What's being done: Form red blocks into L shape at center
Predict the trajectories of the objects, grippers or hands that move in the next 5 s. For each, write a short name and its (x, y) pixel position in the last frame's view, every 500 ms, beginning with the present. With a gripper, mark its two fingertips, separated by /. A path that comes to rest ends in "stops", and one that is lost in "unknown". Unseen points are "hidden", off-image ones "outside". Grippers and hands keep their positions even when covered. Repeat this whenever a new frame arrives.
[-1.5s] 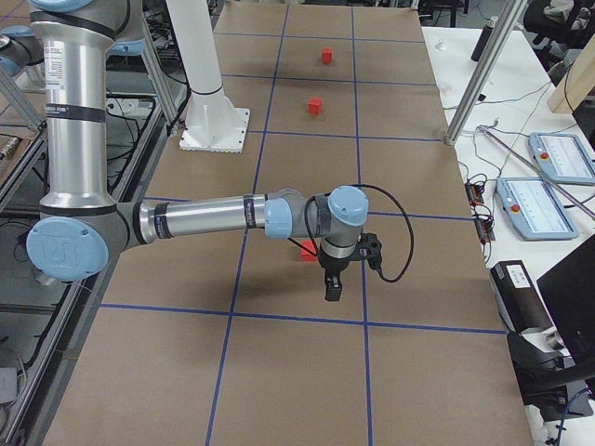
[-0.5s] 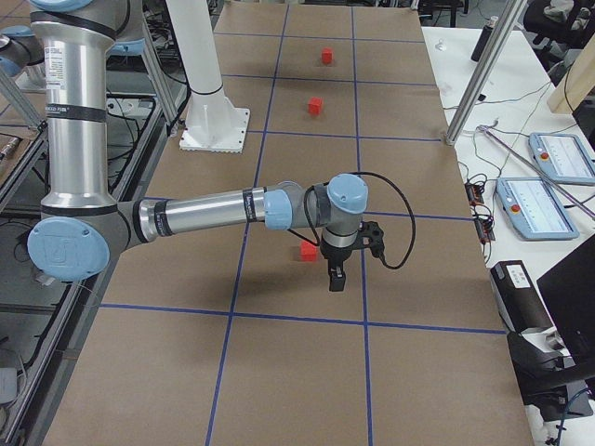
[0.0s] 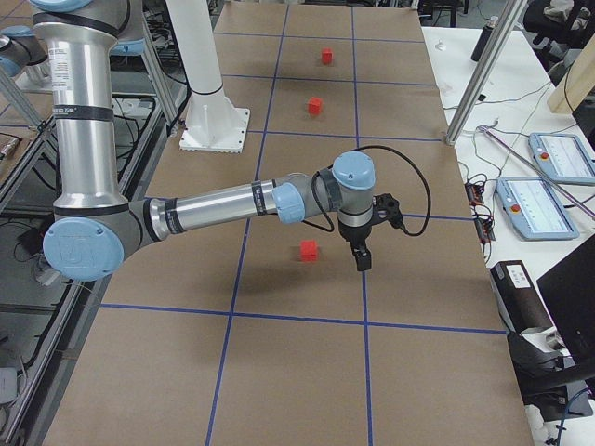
robot's left gripper: outside outside outside/(346, 5) (345, 40)/(339, 45) (333, 70)/(327, 77) (321, 84)/(315, 93) (317, 88)/(312, 98) (318, 97)/(313, 107) (317, 100)/(312, 110) (314, 103)/(310, 112) (317, 103)/(314, 109)
robot's right gripper: (353, 238)/(366, 264) (358, 230)/(370, 257) (358, 214)/(367, 241) (357, 212)/(364, 238) (355, 214)/(362, 241) (353, 216)/(360, 243) (352, 218)/(358, 245) stops

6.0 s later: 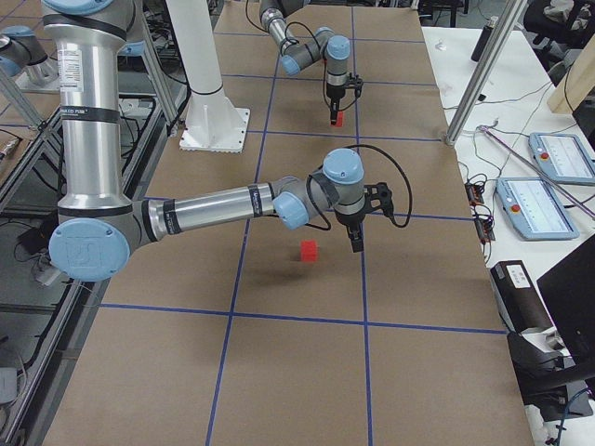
red block: (337, 118) (335, 122) (333, 125) stops
robot's left gripper: (334, 117)/(332, 124) (335, 122)/(334, 129) (333, 124)/(332, 131) (332, 124)/(331, 133) (333, 120)/(330, 133) (336, 100)/(333, 112) (338, 62)/(331, 71) (340, 51)/(332, 60) stops
robot's right gripper: (351, 221)/(357, 247) (351, 221)/(357, 248) (351, 221)/(357, 248) (351, 221)/(357, 248) (351, 221)/(357, 248) (347, 223)/(353, 250) (323, 227)/(327, 255) (307, 226)/(307, 250) (308, 225)/(310, 248) (308, 229)/(311, 252) (312, 230)/(315, 253)

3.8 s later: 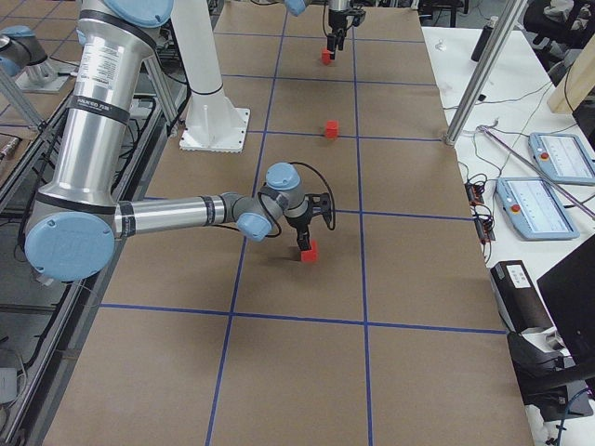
red block: (309, 251) (309, 251) (309, 251) (309, 251) (309, 252) (309, 252) (310, 247) (314, 230) (318, 211) (317, 173) (316, 135)
robot's left gripper: (339, 51)/(331, 59) (339, 52)/(331, 60) (339, 52)/(331, 61) (339, 53)/(331, 61) (340, 54)/(332, 63) (340, 54)/(332, 63) (340, 54)/(332, 63) (340, 54)/(332, 63) (345, 48)/(337, 57) (356, 27)/(349, 38) (358, 2)/(351, 12)
robot's right gripper: (308, 225)/(309, 248) (307, 227)/(310, 250) (310, 230)/(313, 253) (312, 234)/(315, 256) (311, 238)/(315, 260) (310, 239)/(313, 261) (309, 238)/(313, 260) (310, 239)/(312, 252) (320, 205)/(323, 217) (333, 149)/(334, 160) (323, 121)/(323, 131)

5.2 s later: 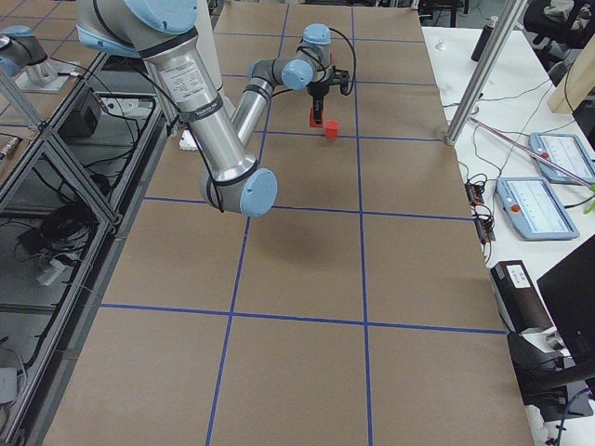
robot's left gripper: outside/(350, 5) outside stops
robot's right gripper: (319, 114)/(318, 124) (311, 107)/(309, 116) (314, 105)/(313, 113) (316, 108)/(316, 116) (319, 110)/(319, 118) (320, 114)/(319, 122) (319, 117)/(318, 125) (317, 121)/(316, 128) (318, 122)/(318, 130) stops

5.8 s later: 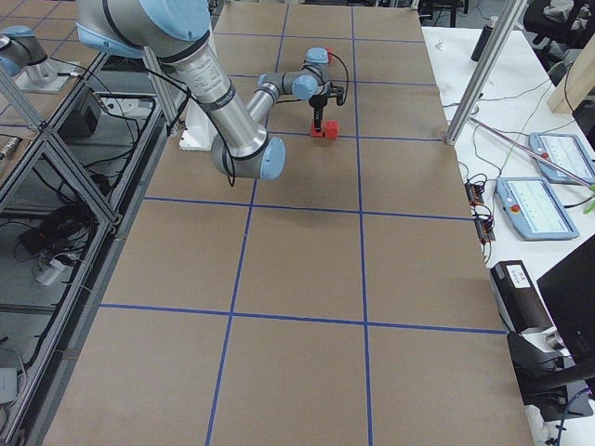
robot's left gripper: outside outside outside outside outside outside outside outside outside outside/(357, 2) (348, 20)/(343, 27)
robot's right gripper: (319, 124)/(318, 132) (319, 124)/(318, 132) (319, 124)/(318, 132) (320, 124)/(318, 132) (320, 124)/(319, 132) (320, 122)/(318, 133) (320, 116)/(318, 129) (318, 102)/(317, 116) (341, 99)/(342, 114) (360, 128)/(365, 145) (362, 150)/(370, 167)

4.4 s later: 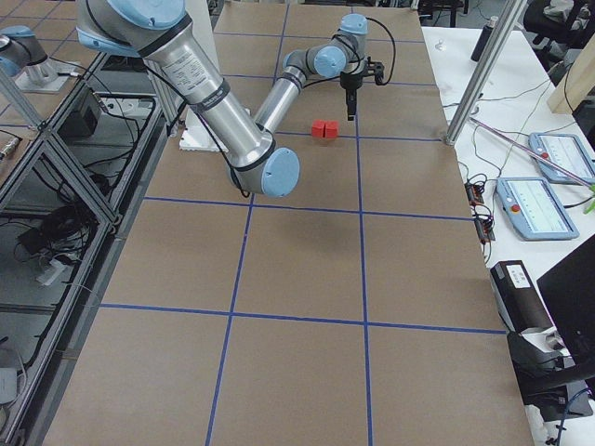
red block: hidden hidden (326, 56) (326, 56) (326, 56) (327, 56) (334, 54) (341, 52) (348, 50) hidden hidden
robot's left gripper: outside (352, 16)/(346, 23) (339, 33)/(335, 41) (335, 41)/(332, 49) (332, 45)/(329, 54) (329, 48)/(326, 57) (328, 52)/(326, 58) (335, 51)/(331, 56) (360, 47)/(353, 52) (364, 55)/(354, 60) (359, 81)/(347, 84)
robot's right gripper: (358, 120)/(362, 137) (362, 148)/(370, 166) (361, 154)/(369, 172) (360, 159)/(368, 178) stops

